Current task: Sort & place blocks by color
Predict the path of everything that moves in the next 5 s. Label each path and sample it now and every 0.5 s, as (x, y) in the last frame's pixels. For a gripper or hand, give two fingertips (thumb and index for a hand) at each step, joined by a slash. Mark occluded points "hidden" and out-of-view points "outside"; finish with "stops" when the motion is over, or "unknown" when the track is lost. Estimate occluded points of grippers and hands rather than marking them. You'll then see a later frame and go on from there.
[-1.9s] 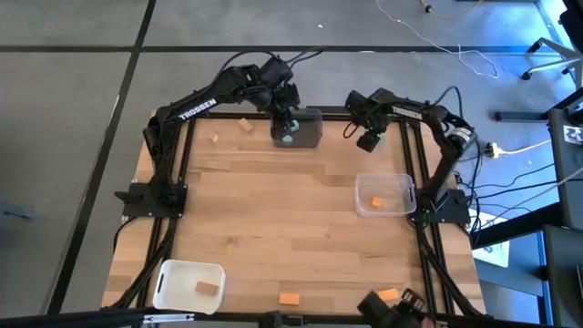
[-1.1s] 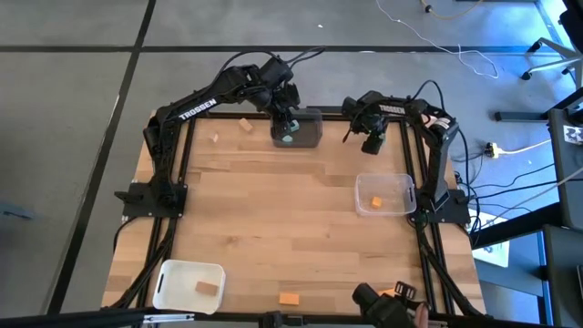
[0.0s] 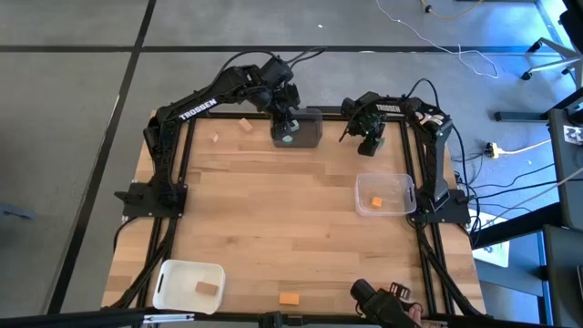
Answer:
hand on the right: (411, 316)/(416, 305) outside (372, 321)/(373, 308) (346, 318)/(343, 306) (339, 314)/(336, 296) (336, 312)/(340, 300) outside outside outside outside outside
robot's left gripper: (292, 116)/(294, 125) (291, 117)/(293, 126) (272, 117)/(275, 126) (237, 98)/(243, 106) (230, 93)/(237, 101) (228, 94)/(234, 102) (211, 107)/(221, 110) (210, 131)/(218, 133) (214, 137)/(222, 139) (207, 130)/(216, 132) (205, 134)/(213, 135)
robot's right gripper: (377, 149)/(380, 141) (366, 140)/(369, 135) (340, 129)/(342, 123) (308, 130)/(309, 123) (308, 135)/(309, 126) (311, 135)/(313, 124) (313, 138)/(313, 128) (319, 130)/(318, 118) stops

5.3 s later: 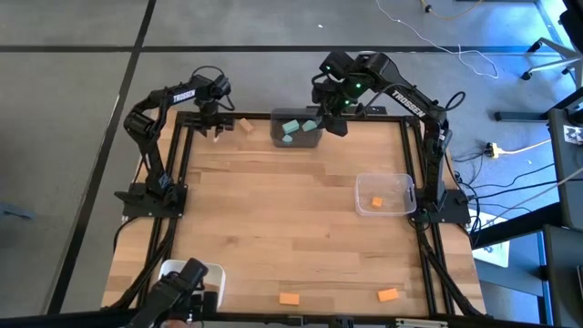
robot's left gripper: (208, 136)/(216, 136) (208, 136)/(216, 137) (210, 138)/(217, 139) (209, 138)/(215, 139) (207, 127)/(213, 129) (201, 155)/(207, 158) (189, 211)/(193, 217) (176, 270)/(181, 276) (179, 293)/(185, 299) stops

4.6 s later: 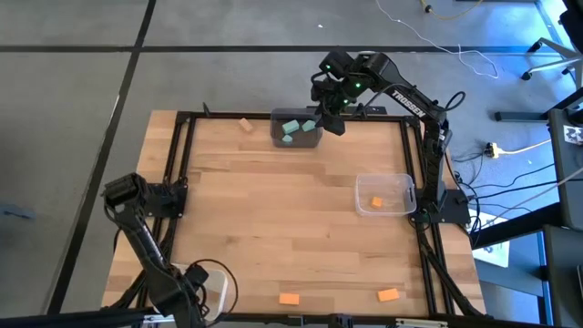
robot's left gripper: (178, 295)/(185, 302) (182, 289)/(190, 296) (185, 240)/(194, 245) (200, 194)/(209, 194) (203, 164)/(213, 164) (214, 132)/(223, 130) (236, 118)/(245, 117) (245, 126)/(253, 126) (242, 124)/(250, 124) (239, 126)/(247, 126) (255, 117)/(263, 116)
robot's right gripper: (315, 127)/(316, 115) (313, 126)/(314, 114) (292, 125)/(292, 112) (269, 128)/(270, 114) (258, 124)/(261, 112) (282, 110)/(284, 96) (307, 86)/(312, 70) (312, 88)/(318, 74) (315, 85)/(321, 70) stops

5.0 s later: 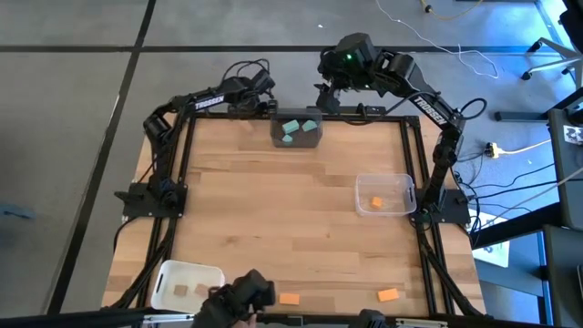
green wedge block: (309, 126) (309, 126) (309, 126) (301, 127) (294, 127) stops
long tan block: (245, 125) (245, 125) (245, 125) (243, 132) (241, 139) (240, 141) stops
robot's left gripper: (255, 117)/(263, 116) (252, 122)/(260, 121) (245, 126)/(253, 125) (243, 129)/(251, 130) (238, 138)/(246, 140) (235, 134)/(243, 137) (239, 133)/(247, 136) (236, 135)/(244, 138) (236, 135)/(243, 138) (234, 137)/(242, 140) (236, 139)/(243, 143)

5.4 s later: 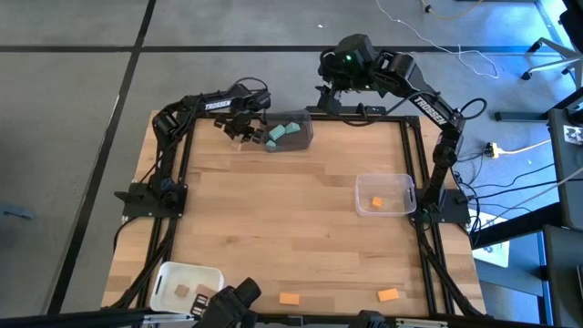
robot's left gripper: (235, 139)/(242, 142) (235, 139)/(242, 141) (233, 145)/(241, 147) (238, 136)/(245, 138) (241, 139)/(242, 139) (235, 143)/(235, 143) (234, 143)/(234, 143) (225, 118)/(225, 118) (201, 116)/(201, 116) (195, 118)/(195, 118) (194, 117)/(194, 117)
robot's right gripper: (316, 87)/(323, 73) (316, 87)/(323, 73) (316, 87)/(323, 73) (316, 87)/(322, 73) (315, 87)/(322, 73) (315, 85)/(321, 71) (309, 93)/(314, 79) (283, 110)/(285, 97) (242, 133)/(244, 120) (235, 145)/(237, 133) (232, 153)/(233, 142)

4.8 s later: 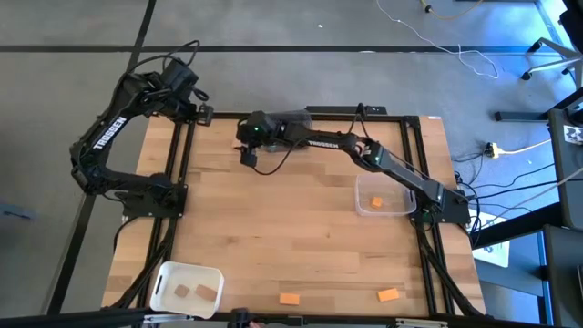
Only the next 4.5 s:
robot's left gripper: (194, 117)/(194, 117) (194, 117)/(194, 117) (194, 116)/(194, 116) (193, 116)/(193, 116) (205, 111)/(205, 111) (224, 121)/(224, 121) (241, 126)/(241, 126) (243, 125)/(243, 125) (242, 128)/(242, 128) (242, 141)/(243, 141)
robot's right gripper: (234, 148)/(236, 136) (232, 154)/(235, 143) (231, 151)/(234, 141) (229, 155)/(232, 146) (241, 126)/(245, 115) (285, 116)/(290, 105) (306, 123)/(311, 112) (304, 121)/(310, 111) (294, 113)/(299, 102) (288, 108)/(294, 97)

